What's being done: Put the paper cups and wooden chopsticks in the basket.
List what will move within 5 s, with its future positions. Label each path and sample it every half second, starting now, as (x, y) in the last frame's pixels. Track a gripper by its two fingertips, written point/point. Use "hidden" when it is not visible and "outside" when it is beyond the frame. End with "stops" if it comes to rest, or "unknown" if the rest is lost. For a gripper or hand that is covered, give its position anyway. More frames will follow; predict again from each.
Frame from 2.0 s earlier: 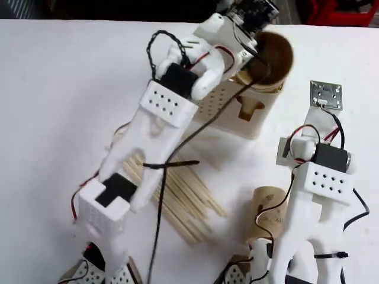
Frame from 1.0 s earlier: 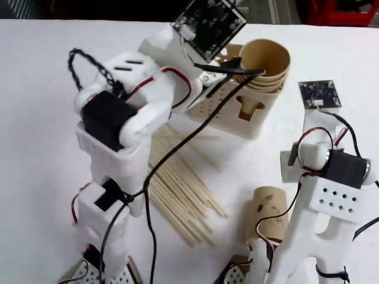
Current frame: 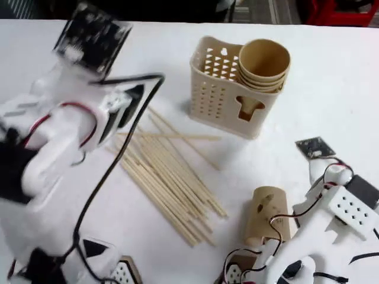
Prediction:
printed brown paper cup: (268, 217) (253, 211) (232, 194) (228, 191) (228, 191) (228, 190) (230, 190) (234, 193) (225, 185) (227, 117) (240, 70)
left gripper: (139, 84)/(144, 85) (125, 123)/(130, 126) (152, 161)/(157, 169) (178, 162)/(189, 187) (195, 159)/(205, 190) (208, 164)/(213, 193) (218, 174)/(219, 196) (223, 187)/(226, 198) (213, 183)/(216, 190) (202, 119)/(206, 125) (212, 76)/(217, 82)
right gripper: (295, 210)/(301, 214) (275, 205)/(282, 208) (254, 188)/(261, 189) (249, 185)/(256, 185) (249, 185)/(256, 185) (250, 185)/(257, 185) (253, 183)/(260, 183) (258, 178)/(265, 178) (265, 172)/(272, 172) (269, 180)/(276, 180) (253, 188)/(260, 186)

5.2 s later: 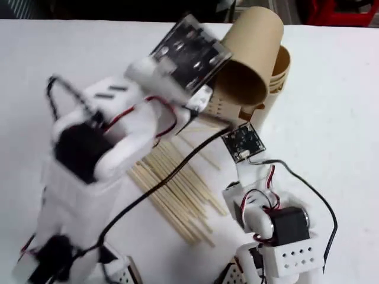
printed brown paper cup: (249, 57) (259, 59) (258, 58) (279, 55) (281, 54) (283, 61) (264, 58) (267, 57) (269, 57) (263, 64) (263, 65)
left gripper: (222, 64)/(226, 70) (239, 62)/(244, 67) (241, 58)/(246, 63) (253, 49)/(259, 55) (257, 48)/(263, 53) (266, 54)/(273, 60) (246, 51)/(253, 57) (253, 51)/(260, 56) (258, 51)/(265, 56) (251, 49)/(260, 56) (221, 47)/(227, 50)
right gripper: (241, 191)/(248, 188) (225, 198)/(231, 195) (221, 200)/(227, 196) (221, 200)/(227, 196) (221, 200)/(227, 196) (221, 200)/(227, 196) (221, 200)/(227, 196) (221, 200)/(227, 196) (221, 200)/(227, 196) (221, 200)/(227, 196) (215, 202)/(221, 198)

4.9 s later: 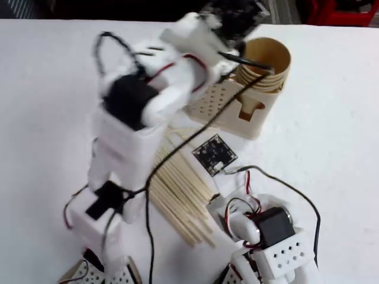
left gripper: (239, 41)/(245, 45) (150, 69)/(156, 72) (62, 97)/(67, 99) (67, 112)/(71, 114) (71, 127)/(75, 129) (76, 140)/(79, 142) (79, 141)/(83, 143) (82, 143)/(86, 144) (77, 145)/(80, 146) (69, 147)/(73, 148) (67, 147)/(70, 148)
right gripper: (221, 200)/(227, 196) (194, 209)/(198, 205) (167, 219)/(170, 214) (160, 219)/(163, 215) (153, 219)/(156, 215) (148, 216)/(151, 212) (152, 203)/(158, 196) (155, 190)/(164, 179) (155, 184)/(168, 170) (154, 180)/(172, 164) (159, 175)/(176, 161)

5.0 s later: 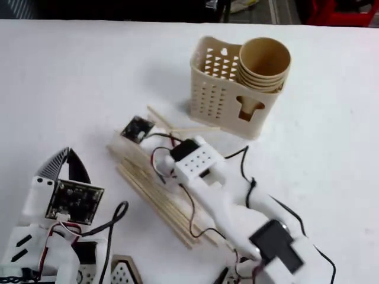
wooden chopstick: (168, 169) (168, 169) (168, 169) (168, 168) (171, 162) (184, 88) (203, 43) (213, 41) (209, 68) (205, 80) (205, 79)
right gripper: (159, 175)/(176, 161) (161, 175)/(177, 161) (163, 174)/(174, 164) (165, 171)/(171, 165) (168, 164)/(172, 161) (192, 117)/(198, 114) (206, 55)/(212, 53) (210, 33)/(216, 32) (211, 41)/(223, 39) (220, 64)/(232, 62) (207, 111)/(217, 107)

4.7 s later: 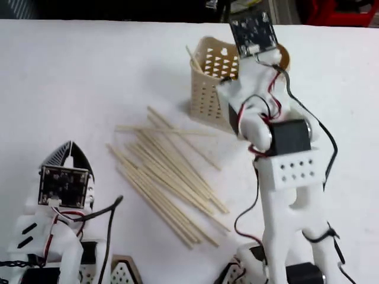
wooden chopstick: (170, 177) (170, 177) (170, 177) (170, 177) (169, 177) (168, 177) (169, 168) (176, 127) (183, 86) (205, 47) (215, 39)
wooden chopstick: (174, 176) (174, 176) (174, 176) (174, 176) (173, 176) (171, 175) (171, 167) (178, 127) (185, 87) (207, 50) (219, 48)
left gripper: (69, 141)/(73, 141) (70, 141)/(73, 141) (76, 144)/(80, 145) stops
right gripper: (225, 78)/(235, 76) (194, 134)/(205, 127) (166, 163)/(178, 153) (156, 172)/(168, 161) (156, 172)/(167, 163) (158, 171)/(165, 165) (160, 163)/(165, 159) (169, 125)/(175, 121) (178, 86)/(185, 83) (199, 31)/(206, 29) (210, 20)/(216, 18)

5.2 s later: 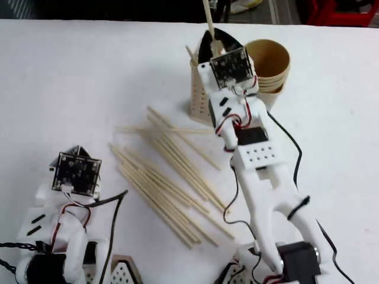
wooden chopstick: (213, 43) (206, 52) (206, 70) (206, 75) stops
wooden chopstick: (219, 56) (235, 68) stops
bundle of wooden chopsticks: (159, 203) (159, 203) (159, 203) (159, 203) (159, 203) (159, 203) (159, 203) (162, 201) (163, 193) (165, 184) (166, 171)
left gripper: (78, 146)/(81, 146) (79, 144)/(83, 145) (82, 142)/(86, 146) (126, 163)/(128, 181) (154, 178)/(156, 207) (158, 185)/(158, 217) (159, 188)/(157, 222) (164, 190)/(161, 216) (168, 188)/(167, 200) (172, 178)/(172, 185) (170, 158)/(171, 164)
right gripper: (209, 30)/(216, 28) (221, 48)/(230, 46) (241, 101)/(249, 99) (248, 118)/(255, 118) (252, 128)/(258, 128) (252, 128)/(258, 128) (252, 128)/(258, 128) (252, 128)/(258, 128) (253, 128)/(259, 128) (261, 129)/(266, 129) (268, 130)/(274, 130)

